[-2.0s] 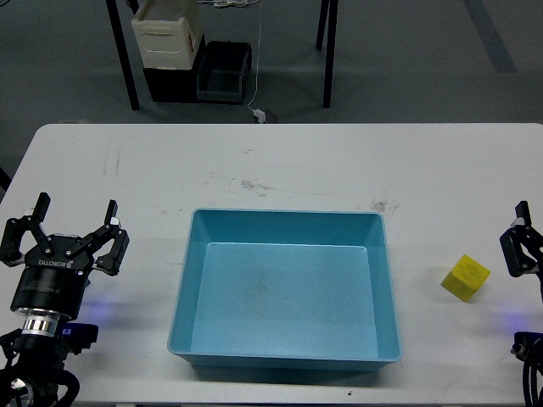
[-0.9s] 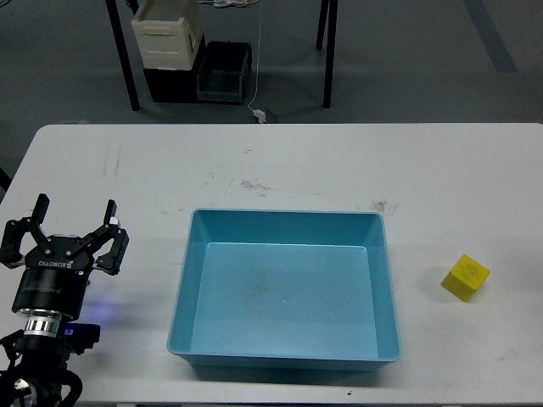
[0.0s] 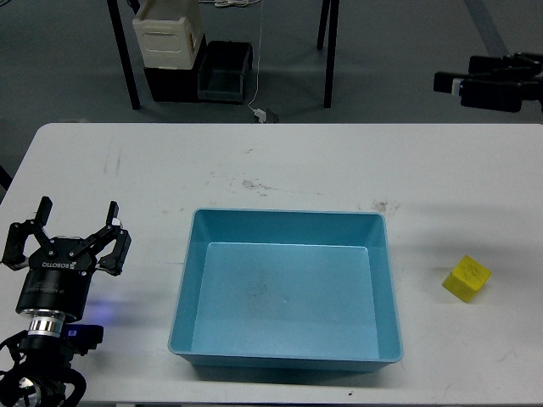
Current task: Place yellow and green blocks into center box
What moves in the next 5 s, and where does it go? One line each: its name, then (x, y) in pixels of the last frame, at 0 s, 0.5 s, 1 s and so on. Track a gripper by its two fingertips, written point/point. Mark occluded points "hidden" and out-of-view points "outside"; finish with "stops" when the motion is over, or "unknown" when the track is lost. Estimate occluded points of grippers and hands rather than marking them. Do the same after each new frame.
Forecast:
yellow block: (466, 278) (466, 278) (466, 278) (466, 278) (466, 278) (465, 276) (462, 271) (478, 171) (371, 137) (306, 217) (308, 270)
left gripper: (47, 198)/(114, 203) (49, 200)/(115, 204) (50, 205)/(116, 209) (52, 207)/(117, 211) (52, 208)/(118, 212) (53, 208)/(118, 212) (53, 208)/(118, 212) (52, 208)/(117, 212) (49, 209)/(115, 212) (43, 209)/(110, 211) (36, 202)/(103, 205)
right gripper: (436, 82)/(472, 64) (493, 207)/(528, 173) (490, 275)/(522, 241) (470, 287)/(497, 253) (459, 291)/(485, 257) (448, 290)/(474, 257) (446, 284)/(475, 255) (460, 187)/(494, 159) (357, 161)/(385, 118) (303, 239)/(317, 198) (308, 289)/(316, 252)

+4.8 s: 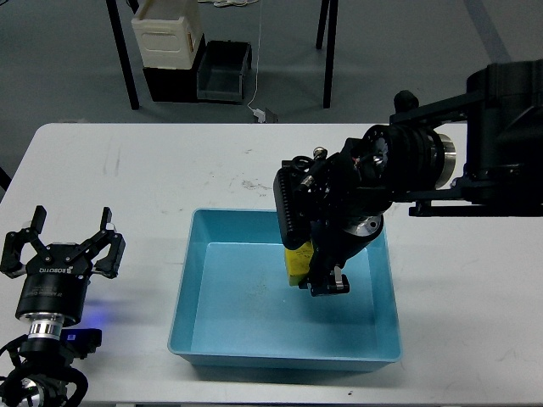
yellow block: (302, 265) (319, 278) (325, 285) stops
left gripper: (41, 208)/(107, 209) (28, 191)/(96, 196) (12, 166)/(83, 178) (0, 132)/(1, 140) outside (0, 49)/(4, 72) (46, 121)/(73, 144) (59, 205)/(90, 241) (59, 241)/(89, 280) (58, 249)/(84, 284) (52, 254)/(75, 290)
right gripper: (304, 285)/(312, 247) (316, 295)/(324, 262) (297, 296)/(302, 244) (185, 206)/(213, 168) (233, 37)/(254, 30) (398, 60)/(429, 25) (496, 126)/(528, 109) (525, 156)/(541, 151) (531, 166)/(541, 161) (531, 170)/(541, 166) (528, 175)/(541, 170)

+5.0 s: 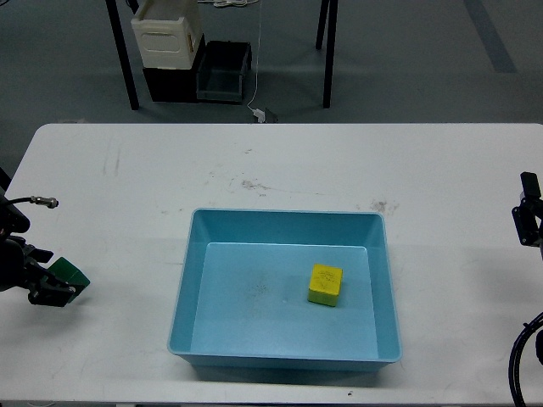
green block: (64, 279) (64, 279) (60, 277) (93, 173) (241, 199) (250, 262) (244, 269) (250, 276) (255, 276) (259, 278) (260, 278)
left gripper: (52, 254)/(75, 290) (56, 260)/(76, 290) (49, 264)/(69, 288) (74, 162)/(96, 187) (229, 178)/(240, 219) (246, 247)/(253, 280) (241, 256)/(247, 287) (246, 261)/(253, 293) (253, 258)/(258, 297) (266, 249)/(259, 294) (315, 132)/(321, 139)
right gripper: (528, 175)/(541, 170) (530, 178)/(541, 174) (530, 179)/(541, 175) (534, 184)/(541, 180) (541, 187)/(541, 183) (541, 188)/(541, 184) (541, 188)/(541, 184) (541, 189)/(541, 185) (541, 191)/(541, 186) (541, 191)/(541, 187) (534, 173)/(541, 170)

